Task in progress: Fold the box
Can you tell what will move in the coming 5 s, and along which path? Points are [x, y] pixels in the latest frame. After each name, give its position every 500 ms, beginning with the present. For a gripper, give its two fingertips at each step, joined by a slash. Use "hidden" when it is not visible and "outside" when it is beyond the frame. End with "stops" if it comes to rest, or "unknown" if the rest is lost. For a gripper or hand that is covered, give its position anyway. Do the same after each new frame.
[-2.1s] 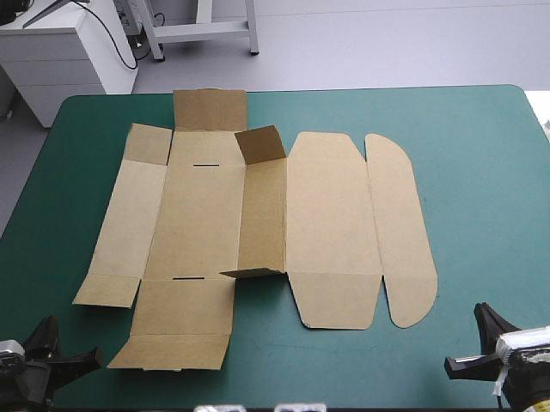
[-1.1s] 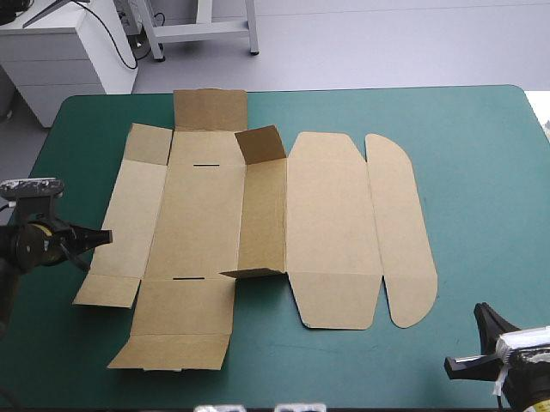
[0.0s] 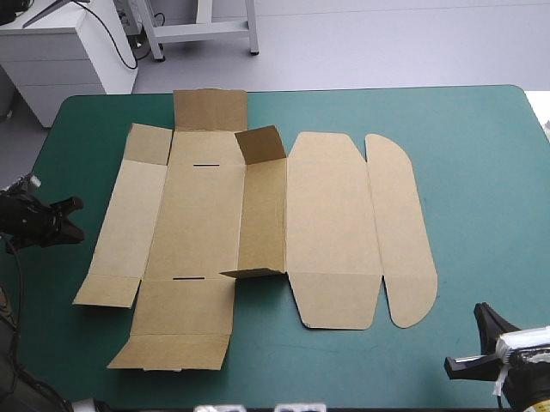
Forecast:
brown cardboard box: [256, 231] [256, 231] [264, 229] [273, 228] [272, 236] [270, 245] [269, 253] [264, 255] [278, 261] [288, 269] [287, 271]
left gripper: [83, 235]/[69, 241] [106, 234]/[83, 251] [127, 237]/[104, 249] [147, 241]/[127, 245] [152, 231]/[136, 232] [156, 220]/[144, 219] [161, 210]/[153, 205] [196, 172]/[192, 165] [222, 160]/[221, 150] [233, 177]/[233, 165] [230, 185]/[230, 171]

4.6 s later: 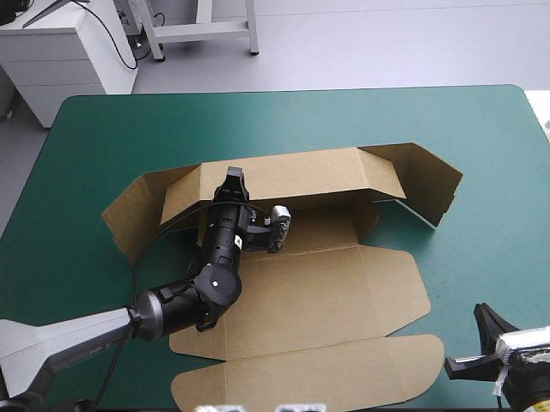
brown cardboard box: [289, 272] [286, 270] [286, 270] [286, 270] [286, 270] [285, 272] [284, 276] [280, 278] stops
right gripper: [446, 365]/[480, 304] [447, 360]/[479, 304] [442, 256]/[473, 228] [396, 129]/[424, 128] [383, 127]/[394, 129] [384, 150]/[394, 153] [394, 165]/[402, 168] [412, 177]/[418, 178] [416, 180]/[418, 175] [431, 130]/[435, 125] [422, 128]/[427, 125]

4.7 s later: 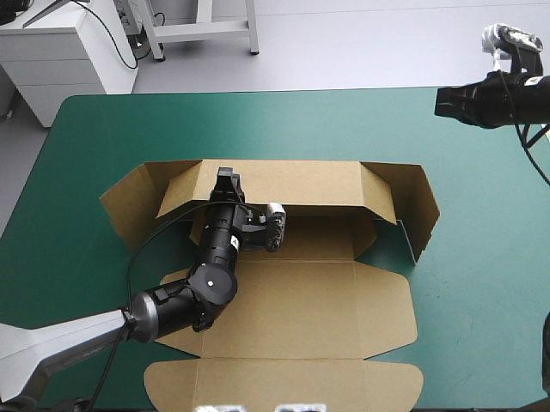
brown cardboard box: [277, 277] [277, 277] [277, 277] [274, 279] [268, 281] [263, 283] stops
right gripper: [437, 112]/[441, 108] [415, 136]/[421, 134] [393, 159]/[400, 160] [386, 182]/[392, 183] [389, 205]/[392, 203] [392, 228]/[393, 223] [371, 245]/[372, 239] [356, 257]/[356, 251] [352, 265]/[352, 259] [347, 274]/[347, 268] [350, 277]/[350, 271]

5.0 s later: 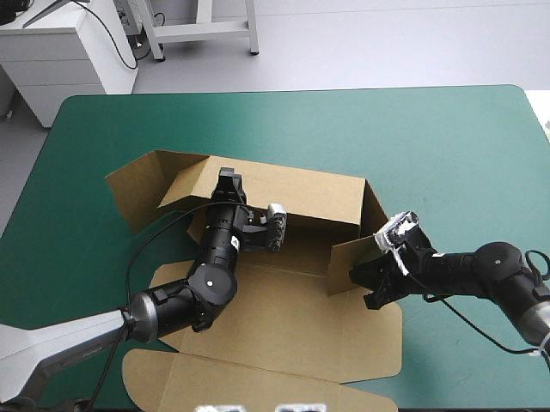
brown cardboard box: [260, 285] [260, 285] [260, 285] [260, 285] [260, 285] [260, 285] [260, 285] [259, 285] [258, 285] [262, 284] [271, 283]
right gripper: [350, 277]/[350, 271] [354, 235]/[353, 229] [384, 185]/[388, 180] [393, 183]/[398, 179] [377, 212]/[380, 208] [366, 233]/[368, 229] [354, 255]/[355, 250] [342, 264]/[342, 257] [331, 249]/[332, 242] [337, 232]/[348, 225] [351, 219]/[371, 211]

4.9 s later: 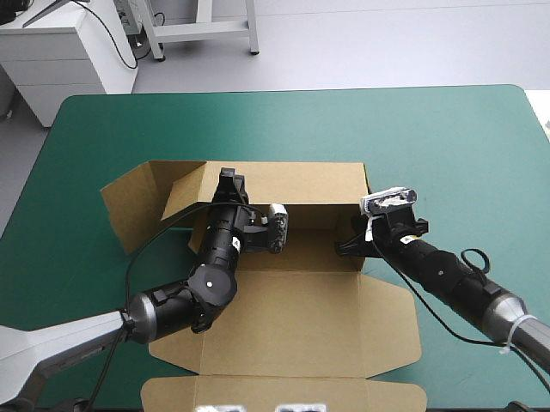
brown cardboard box: [267, 283] [285, 284] [303, 285] [297, 276] [296, 274] [295, 273] [294, 268] [310, 266] [315, 273] [315, 279] [313, 275]
left gripper: [229, 185]/[229, 172] [241, 201]/[242, 183] [252, 217]/[255, 195] [254, 202]/[258, 173] [258, 184]/[232, 170] [178, 186]/[158, 162] [99, 175]/[85, 151] [85, 167]/[80, 156] [89, 163]/[86, 155] [93, 163]/[89, 155] [97, 169]/[94, 160]
right gripper: [351, 222]/[371, 215] [354, 206]/[369, 199] [356, 189]/[367, 183] [357, 186]/[367, 181] [357, 184]/[367, 179] [357, 183]/[367, 179] [361, 180]/[370, 177] [377, 179]/[387, 176] [384, 191]/[394, 188] [382, 199]/[393, 197] [375, 194]/[386, 191]

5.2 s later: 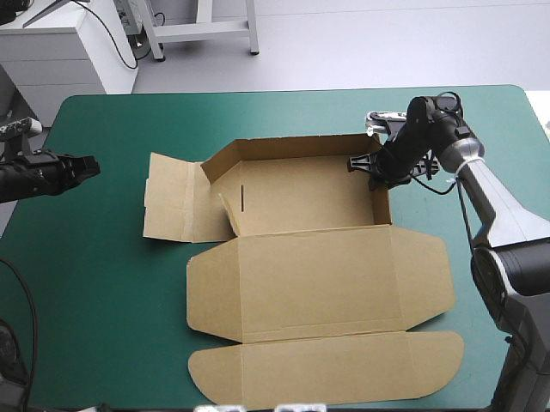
brown cardboard box: [311, 270] [312, 268] [312, 266] [311, 262] [309, 252] [307, 242] [310, 237] [324, 238] [337, 240] [346, 240] [348, 239]
left gripper: [100, 171]/[96, 162] [101, 172]/[98, 164] [102, 173]/[99, 165] [104, 175]/[101, 168] [109, 182]/[107, 175] [115, 189]/[112, 183] [131, 191]/[130, 187] [166, 185]/[165, 185] [201, 179]/[201, 184] [228, 173]/[228, 180] [242, 164]/[238, 176]
right gripper: [371, 189]/[383, 186] [368, 186]/[395, 185] [365, 192]/[400, 193] [370, 202]/[400, 203] [383, 192]/[405, 191] [395, 182]/[411, 180] [403, 176]/[414, 173] stops

